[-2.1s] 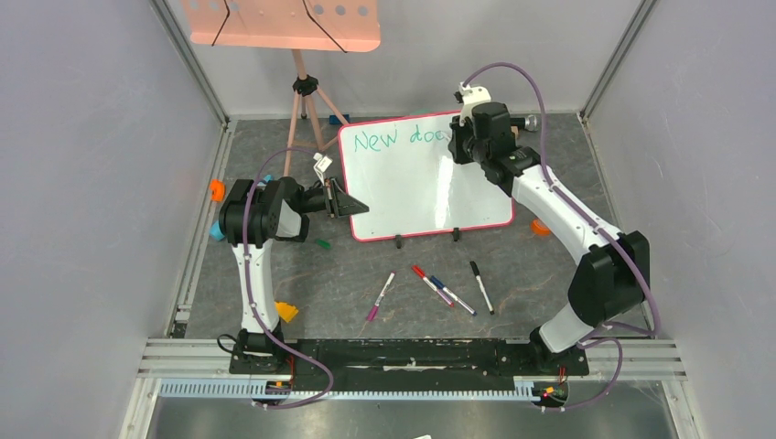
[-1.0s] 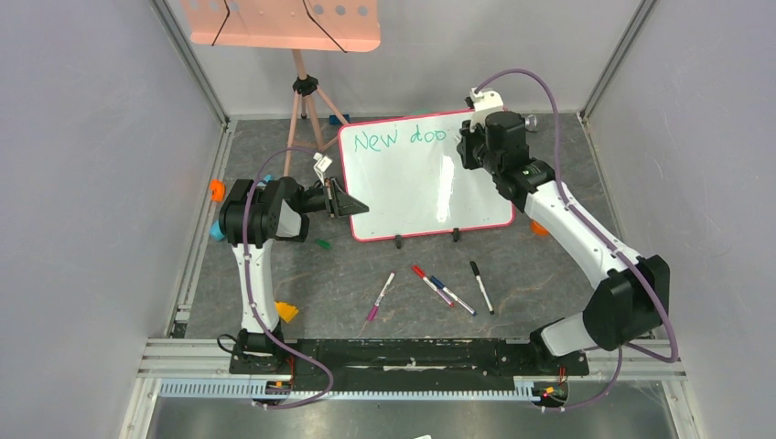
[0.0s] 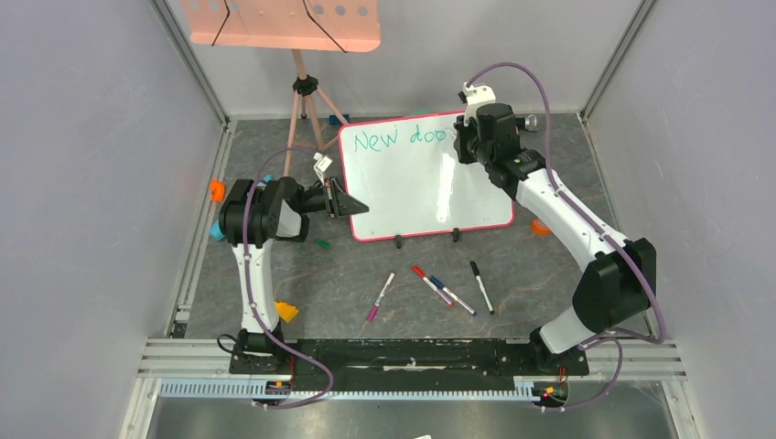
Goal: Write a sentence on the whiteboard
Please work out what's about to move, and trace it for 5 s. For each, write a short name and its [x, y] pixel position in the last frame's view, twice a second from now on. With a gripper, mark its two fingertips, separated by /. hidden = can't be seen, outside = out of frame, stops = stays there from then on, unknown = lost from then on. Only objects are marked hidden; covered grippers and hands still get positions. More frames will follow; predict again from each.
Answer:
green marker: [460, 139] [461, 139] [461, 137] [461, 138] [462, 142] [463, 147] [462, 146] [464, 141] [466, 138] [470, 137] [477, 135]
robot's right gripper: [459, 143]/[461, 142] [462, 142]/[464, 142] [461, 140]/[463, 140] [462, 140]/[464, 140] [462, 147]/[464, 146] [462, 151]/[464, 151] [462, 152]/[464, 151] [463, 146]/[464, 145] [467, 142]/[469, 142] [466, 138]/[468, 137] [475, 134]/[477, 134]

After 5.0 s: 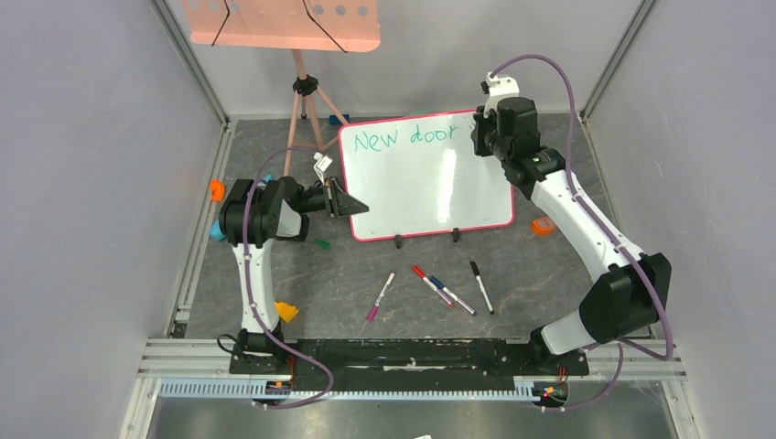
green marker: [478, 135] [472, 138] [472, 138] [472, 141] [473, 146] [467, 152] [441, 170] hidden hidden hidden hidden
robot's right gripper: [476, 133]/[478, 133] [470, 141]/[472, 141] [470, 141]/[472, 141] [468, 144]/[470, 143] [474, 150]/[476, 149] [467, 153]/[469, 153] [452, 167]/[454, 166] [395, 200]/[397, 199] [380, 181]/[382, 180] stops

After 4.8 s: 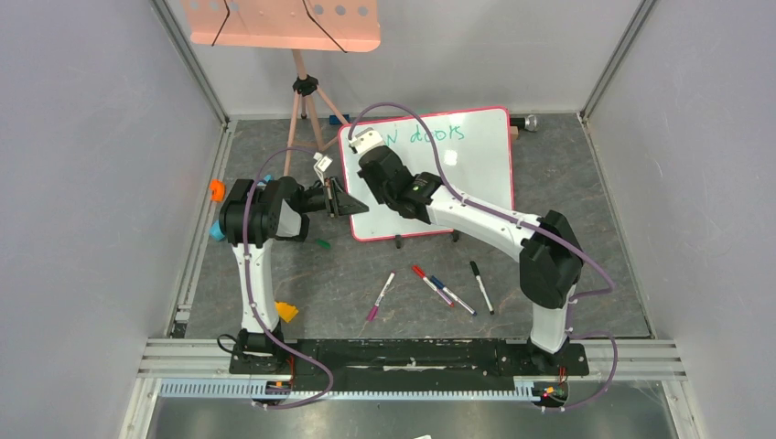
robot's right gripper: [382, 181]/[384, 180] [383, 185]/[385, 184] [389, 182]/[391, 181] [386, 177]/[387, 176] [383, 182]/[385, 181] [388, 177]/[389, 176] [395, 172]/[397, 171] [393, 173]/[395, 172] [400, 189]/[401, 188] [397, 183]/[398, 182] [391, 167]/[393, 166]

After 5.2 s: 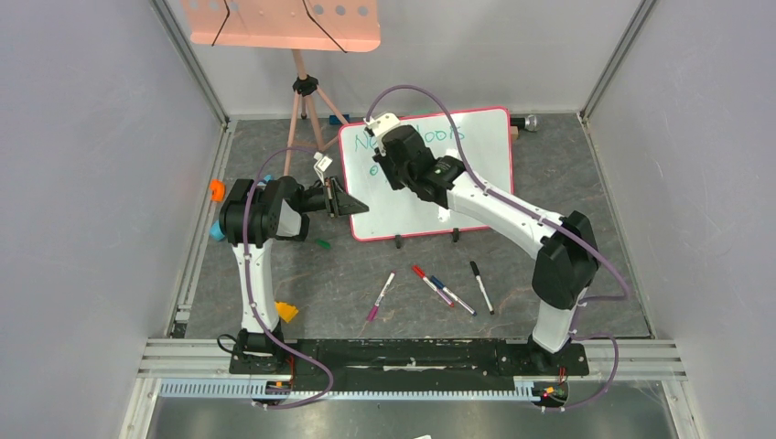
robot's right gripper: [392, 170]/[394, 169] [395, 170]/[397, 169] [398, 170]/[399, 169] [402, 177]/[404, 176] [398, 180]/[400, 179] [408, 173]/[410, 172] [409, 174]/[411, 173] [409, 174]/[410, 173] [410, 174]/[412, 173] [413, 168]/[415, 167] [410, 166]/[411, 166]

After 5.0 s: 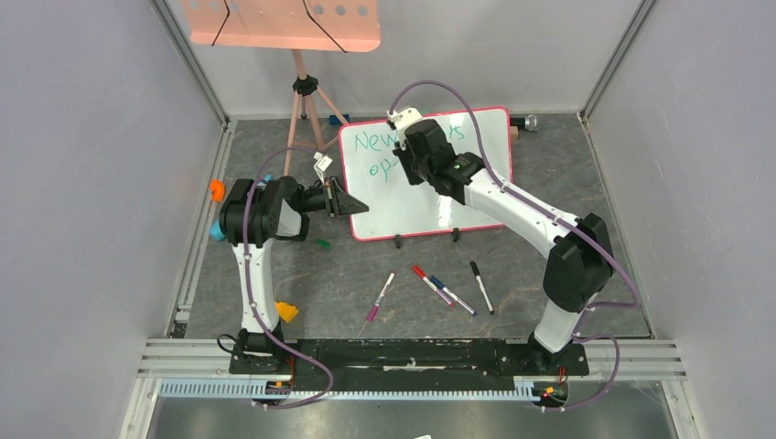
robot's right gripper: [410, 166]/[412, 165] [407, 172]/[409, 171] [413, 177]/[414, 176] [417, 169]/[419, 168] [419, 162]/[421, 161] [419, 163]/[421, 163] [420, 175]/[422, 174] [418, 169]/[419, 168] [420, 167]/[422, 166] [425, 174]/[427, 173] [428, 171]/[430, 170]

